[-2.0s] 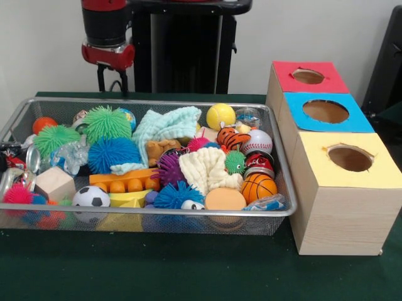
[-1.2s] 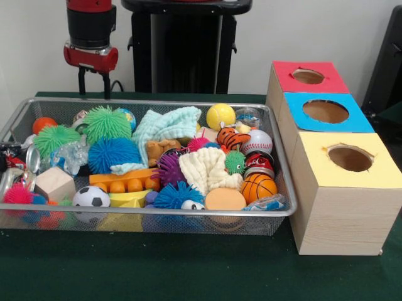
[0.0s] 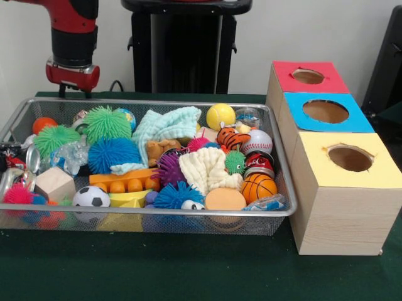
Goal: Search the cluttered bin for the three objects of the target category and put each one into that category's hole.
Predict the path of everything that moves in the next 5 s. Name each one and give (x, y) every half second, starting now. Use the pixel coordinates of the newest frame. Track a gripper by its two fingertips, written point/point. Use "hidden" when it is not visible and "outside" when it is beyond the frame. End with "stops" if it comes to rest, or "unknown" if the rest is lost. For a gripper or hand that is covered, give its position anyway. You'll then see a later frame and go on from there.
large green spiky ball: (107, 125) (107, 125) (107, 125) (107, 125) (107, 125) (107, 125) (107, 125) (109, 126) (112, 130) (110, 133) (107, 133)
gripper: (81, 116)/(64, 112) (76, 122)/(58, 119) (70, 115)/(52, 111) (58, 99)/(40, 94) (41, 91)/(22, 85) (39, 93)/(19, 87) (54, 100)/(34, 94) (78, 112)/(57, 108) (99, 130)/(79, 128) (94, 140)/(74, 138) (88, 140)/(69, 138)

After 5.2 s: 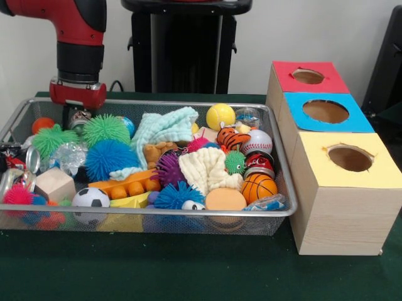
gripper: (87, 140)/(67, 137) (83, 139)/(63, 136) (85, 138)/(66, 135) (87, 137)/(67, 133) (87, 123)/(67, 119) (97, 108)/(77, 104) (103, 109)/(83, 105) (113, 110)/(93, 106) (133, 105)/(112, 101) (153, 109)/(132, 105) (173, 115)/(152, 112)

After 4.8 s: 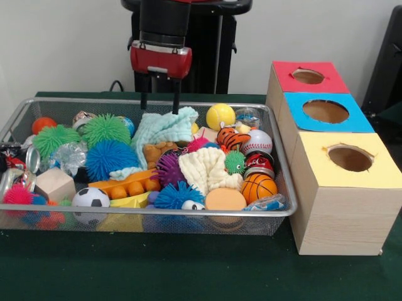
mint green cloth: (158, 134) (158, 135) (157, 137) (149, 142) (142, 144) (133, 141) (122, 136) (111, 128) (97, 121) (78, 116) (58, 115)
brown teddy bear: (159, 154) (159, 154) (158, 155) (152, 156) (147, 156) (144, 150) (135, 139) (122, 127) (109, 115) (80, 119) (61, 173)
large green spiky ball: (106, 133) (106, 133) (106, 133) (105, 133) (103, 132) (98, 131) (88, 130) (78, 128) (72, 129) (70, 129) (73, 126)
gripper: (166, 112)/(145, 109) (180, 124)/(159, 121) (180, 144)/(160, 142) (170, 159)/(150, 157) (147, 157)/(147, 157) (136, 150)/(136, 150) (111, 136)/(111, 136) (95, 127)/(95, 127) (81, 118)/(81, 118) (48, 103)/(48, 103) (16, 101)/(16, 101)

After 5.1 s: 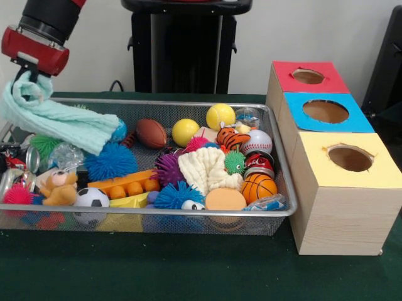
mint green cloth: (55, 115) (54, 117) (55, 127) stops
gripper: (12, 102)/(12, 102) (16, 104)/(11, 102) (32, 114)/(9, 105) (47, 111)/(24, 103) (74, 113)/(51, 106) (94, 121)/(71, 116) (107, 130)/(84, 125) (122, 137)/(99, 132) (140, 140)/(117, 136) (177, 153)/(155, 150) (199, 163)/(178, 161)

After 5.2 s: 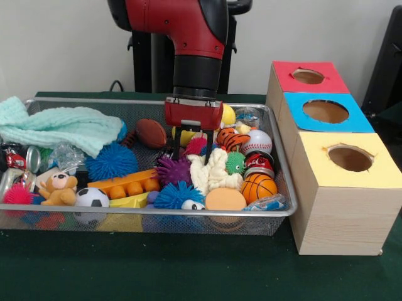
cream cloth: (212, 172) (213, 175) (217, 177) (217, 176) (210, 172) (193, 166) (178, 158) (161, 149) (131, 134) (91, 111) (103, 102)
purple spiky toy: (175, 172) (176, 173) (180, 172) (181, 171) (170, 167) (149, 159) (139, 159) (131, 155) (121, 149) (111, 140) (125, 134)
multicolored spiky caterpillar toy: (217, 154) (217, 155) (217, 158) (217, 157) (210, 152) (199, 152) (190, 150) (178, 149) (170, 154) (166, 156) (165, 156)
gripper: (200, 165)/(178, 163) (200, 171)/(179, 169) (202, 180)/(181, 178) (192, 181)/(192, 181) (176, 170)/(176, 170) (145, 149)/(145, 149) (120, 133)/(120, 133) (97, 123)/(97, 123) (65, 103)/(65, 103) (30, 69)/(30, 69) (44, 69)/(43, 69)

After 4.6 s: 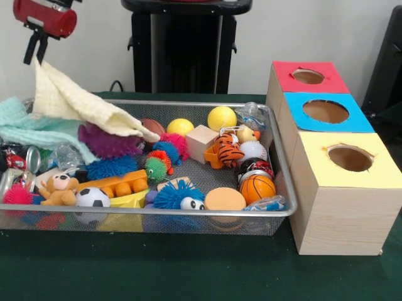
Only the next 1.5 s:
cream cloth: (83, 106) (103, 103) (104, 106) (105, 106)
purple spiky toy: (109, 138) (125, 134) stops
gripper: (28, 65)/(28, 65) (47, 71)/(43, 69) (82, 88)/(61, 82) (112, 107)/(92, 102)

